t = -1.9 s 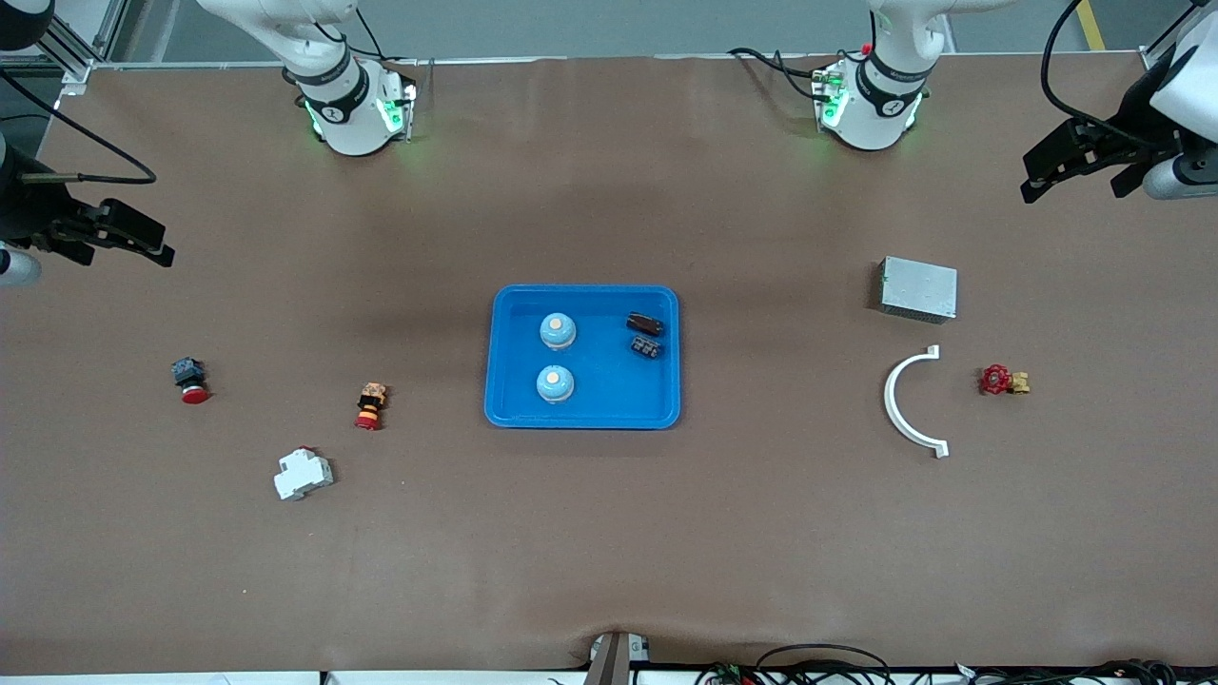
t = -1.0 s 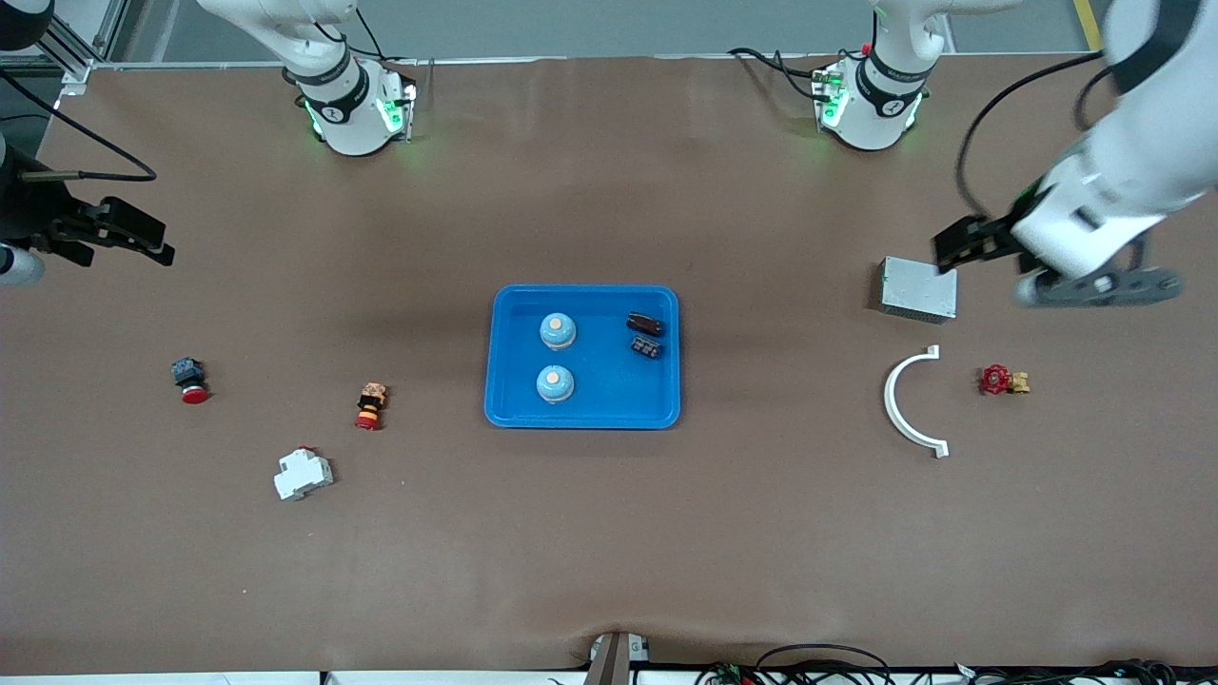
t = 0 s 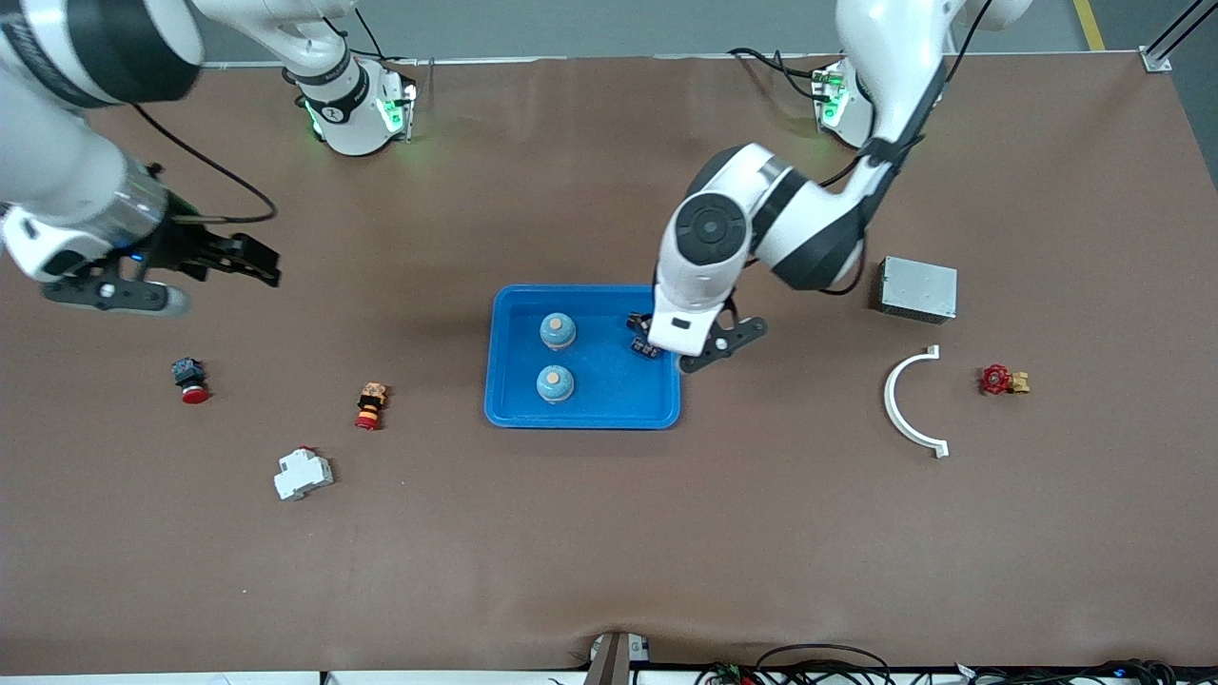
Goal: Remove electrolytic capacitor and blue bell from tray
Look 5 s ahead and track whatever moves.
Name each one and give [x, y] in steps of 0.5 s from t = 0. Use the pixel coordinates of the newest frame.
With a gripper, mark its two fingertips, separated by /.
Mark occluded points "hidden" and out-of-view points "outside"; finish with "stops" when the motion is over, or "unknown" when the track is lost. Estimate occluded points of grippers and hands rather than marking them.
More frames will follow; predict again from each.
blue bell: [554, 384] [554, 384] [554, 384] [554, 384] [554, 384] [554, 384] [554, 384] [554, 384] [513, 391] [382, 403] [290, 414]
dark brown cylindrical capacitor: [645, 323] hidden hidden hidden hidden hidden hidden hidden hidden hidden [953, 403]
robot's left gripper: [656, 336]/[699, 313] [626, 337]/[655, 313] [625, 331]/[648, 309] [630, 330]/[642, 318] [667, 354]/[678, 338] [815, 394]/[828, 378] [933, 401]/[947, 388] [941, 402]/[955, 390] [943, 418]/[975, 390] [866, 408]/[906, 371] [744, 373]/[785, 339]
robot's right gripper: [213, 276]/[279, 281] [345, 295]/[400, 309] [452, 311]/[499, 329] [507, 343]/[552, 364] [534, 358]/[576, 380] [542, 361]/[584, 382] [538, 369]/[577, 388] [545, 377]/[575, 391] [501, 376]/[536, 387] [351, 394]/[392, 393] [257, 409]/[293, 397]

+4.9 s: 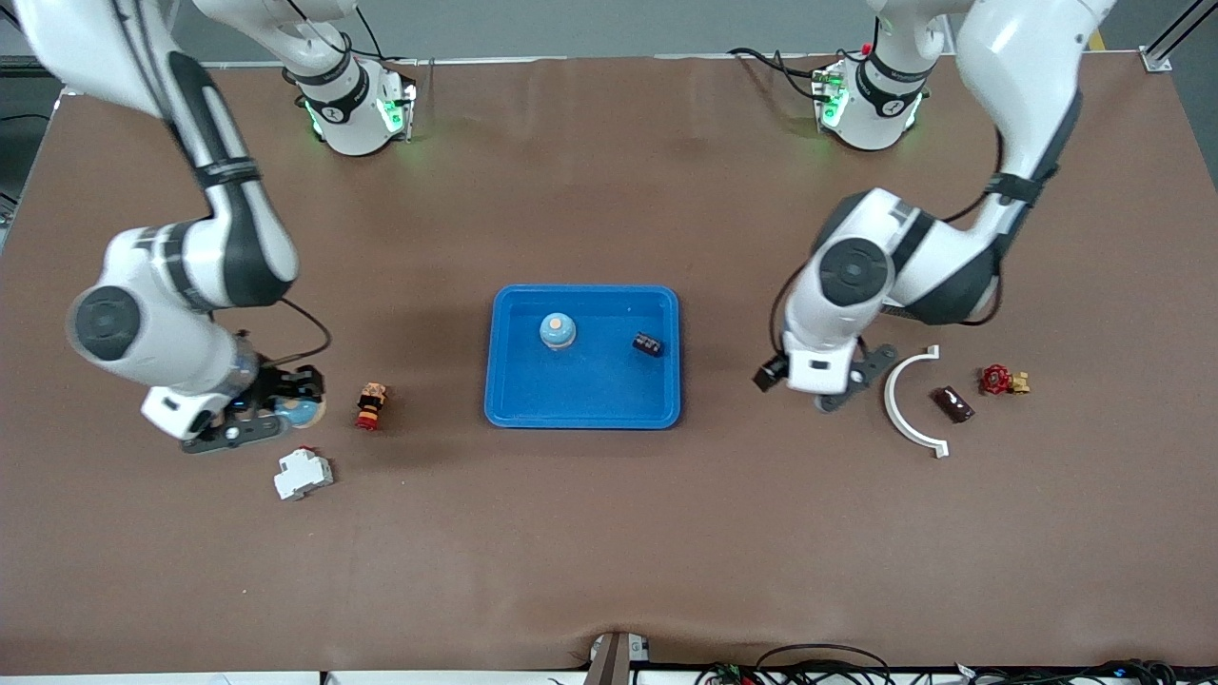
blue bell: [297, 409] [265, 435] [234, 460] [207, 481] stops
small black capacitor: [645, 346] hidden hidden hidden [719, 387] [823, 402] [849, 418] [852, 422] [870, 427] [877, 423] [876, 419]
robot's left gripper: [769, 381]/[811, 347] [661, 355]/[699, 324] [631, 354]/[654, 331] [636, 362]/[648, 350] [735, 391]/[748, 376] [836, 388]/[850, 375] [853, 408]/[866, 396] [856, 411]/[869, 398] [874, 417]/[887, 404] [883, 411]/[896, 398] [881, 407]/[896, 396]
robot's right gripper: [277, 406]/[315, 397] [209, 434]/[241, 417] [190, 481]/[222, 461] [184, 488]/[216, 468] [185, 487]/[217, 468] [168, 494]/[216, 466] [164, 467]/[216, 445] [263, 420]/[317, 417] [402, 355]/[453, 369] [472, 321]/[519, 339] [511, 307]/[555, 327]

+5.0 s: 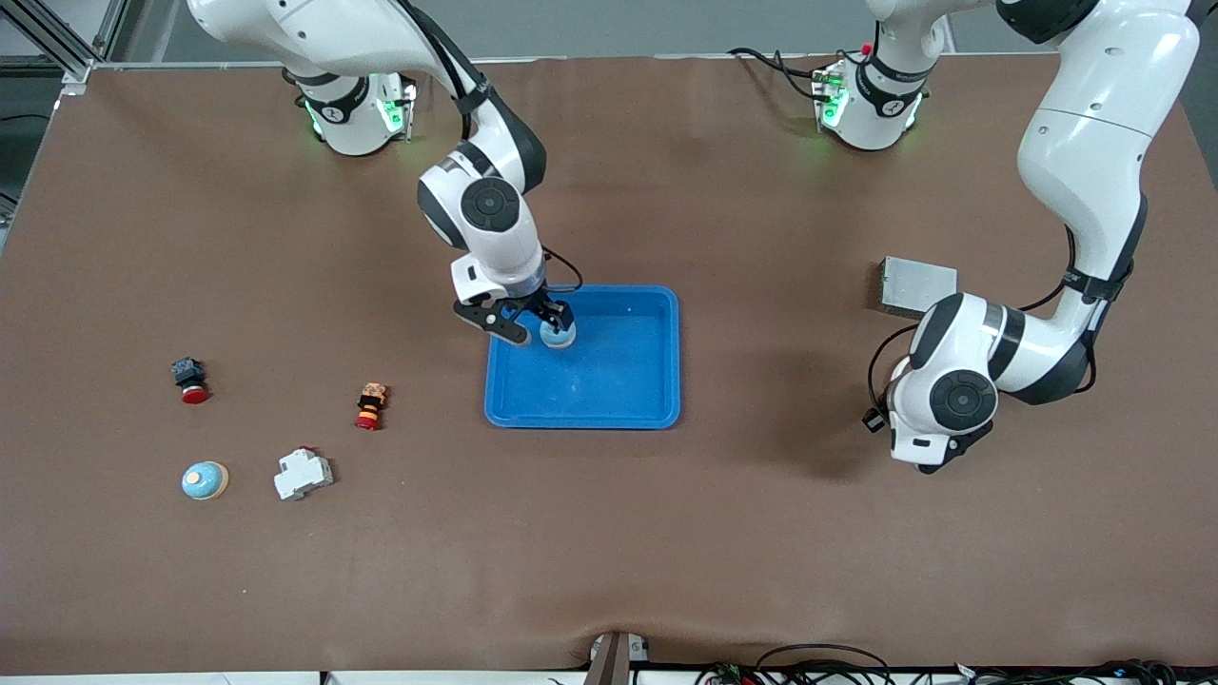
blue bell: [558, 331] [558, 331] [558, 331] [558, 331] [551, 334] [458, 346] [351, 360] [288, 370] [299, 373] [316, 375] [319, 373]
robot's left gripper: [881, 407]/[896, 396] [889, 407]/[904, 396] [898, 406]/[914, 396] [853, 411]/[868, 401] [849, 415]/[864, 404] [862, 436]/[900, 405] [934, 443]/[981, 410] [980, 446]/[1037, 426] [1029, 443]/[1096, 424] [1053, 383]/[1130, 366] [1045, 310]/[1129, 292]
robot's right gripper: [514, 308]/[557, 328] [534, 323]/[576, 343] [538, 323]/[579, 344] [542, 322]/[577, 342] [544, 326]/[571, 343] [453, 335]/[490, 347] [312, 357]/[353, 357] [262, 374]/[298, 369] [287, 378]/[320, 373] [302, 377]/[334, 372] [304, 378]/[335, 373]

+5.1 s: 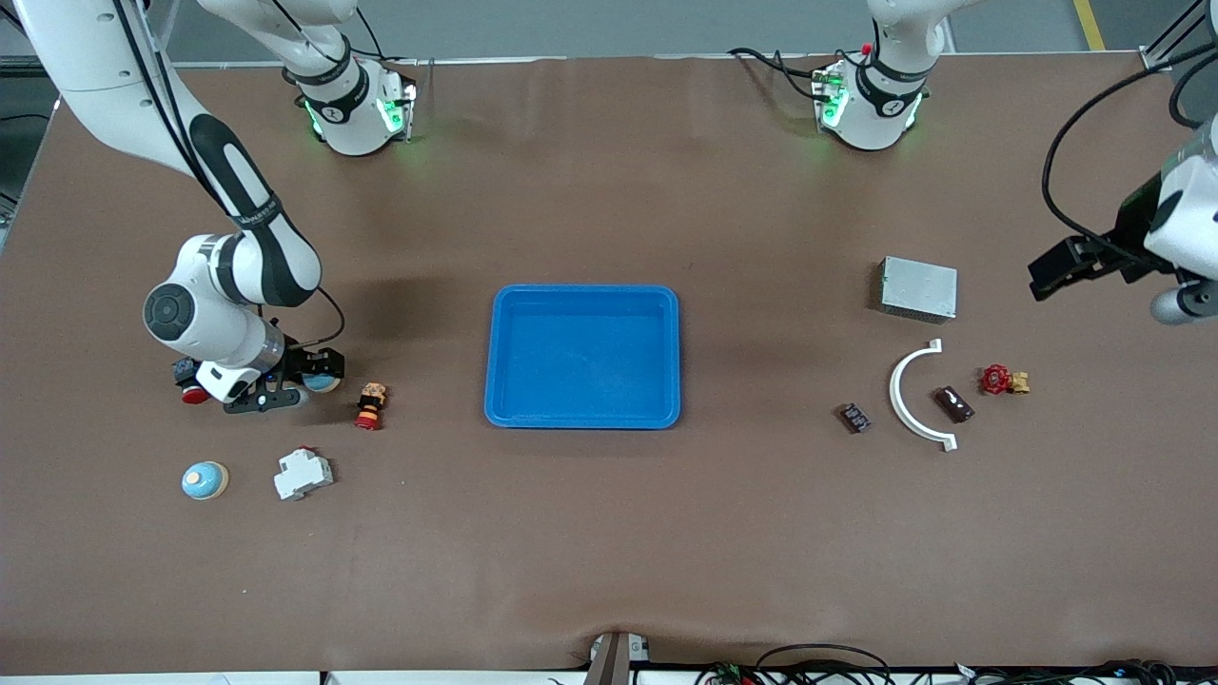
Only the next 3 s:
robot's left gripper: [1038, 295]/[1120, 278] [1043, 257]/[1130, 244] [1070, 247]/[1159, 240] [1061, 243]/[1151, 238] [1020, 237]/[1103, 240] [1040, 226]/[1126, 229] [1036, 215]/[1121, 217]
robot's right gripper: [302, 378]/[339, 373] [293, 376]/[340, 369] [239, 367]/[294, 359] [171, 340]/[235, 336] [98, 329]/[172, 327] [77, 300]/[150, 300] [71, 292]/[145, 293]

